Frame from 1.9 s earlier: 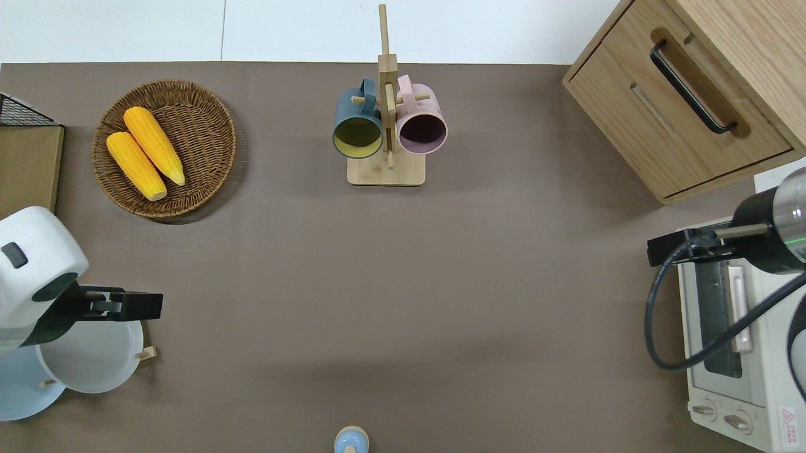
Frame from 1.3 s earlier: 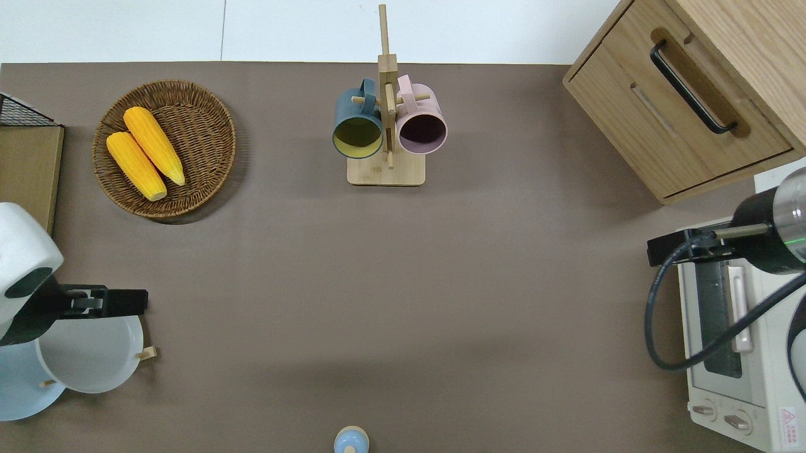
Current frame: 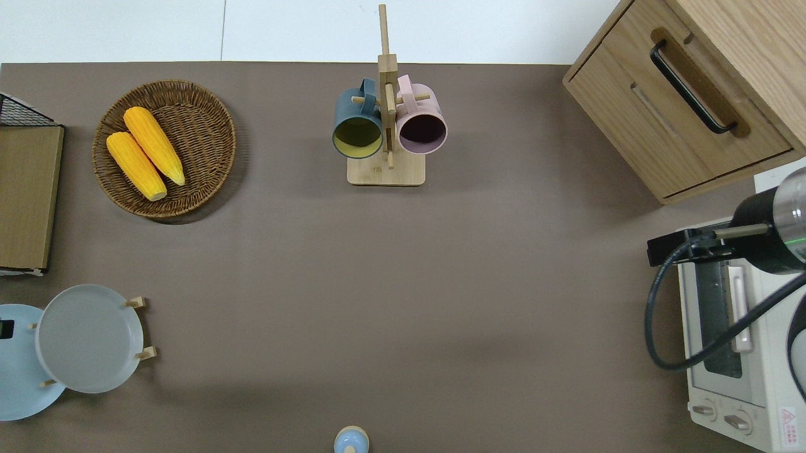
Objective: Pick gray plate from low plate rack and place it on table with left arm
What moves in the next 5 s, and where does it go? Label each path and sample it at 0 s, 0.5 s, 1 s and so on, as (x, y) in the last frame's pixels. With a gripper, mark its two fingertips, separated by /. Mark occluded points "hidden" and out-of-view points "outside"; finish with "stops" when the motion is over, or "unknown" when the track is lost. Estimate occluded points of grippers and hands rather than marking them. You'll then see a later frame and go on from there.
gray plate: (89, 338) (89, 338) (89, 338) (89, 338) (89, 338) (89, 338) (90, 338) (87, 339) (92, 348) (101, 361) (148, 370)
robot's left gripper: (13, 328)/outside outside (25, 338)/outside (56, 342)/outside (78, 345)/(23, 349) (86, 346)/(37, 349) (70, 347)/(62, 347) (69, 346)/(63, 346) (42, 351)/(35, 352) (43, 366)/(35, 366) (118, 374)/(112, 374)

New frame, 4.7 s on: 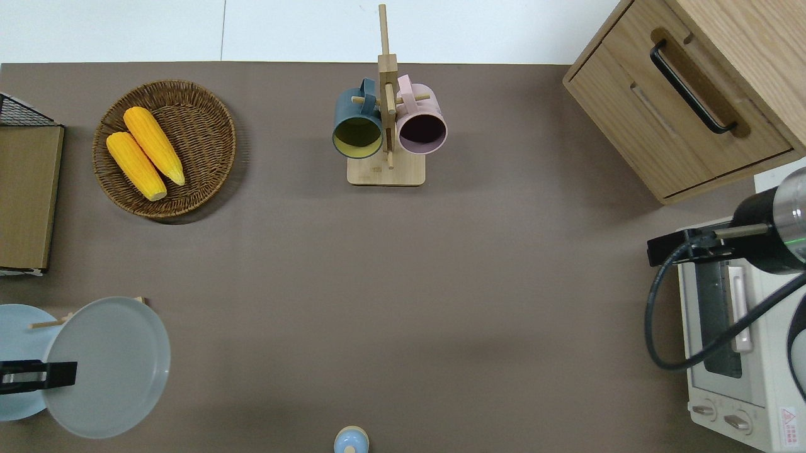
gray plate: (106, 367) (174, 371) (212, 370) (236, 366) (247, 361) (256, 356) (262, 353) (268, 351) stops
robot's left gripper: (78, 372)/(71, 372) (149, 377)/(142, 377) (192, 370)/(187, 370) (214, 369)/(209, 369) (227, 365)/(223, 364) (233, 355)/(229, 354) (233, 351)/(227, 350) (232, 346)/(202, 338) (194, 326)/(153, 318) (119, 315)/(62, 306) (78, 327)/(7, 314)

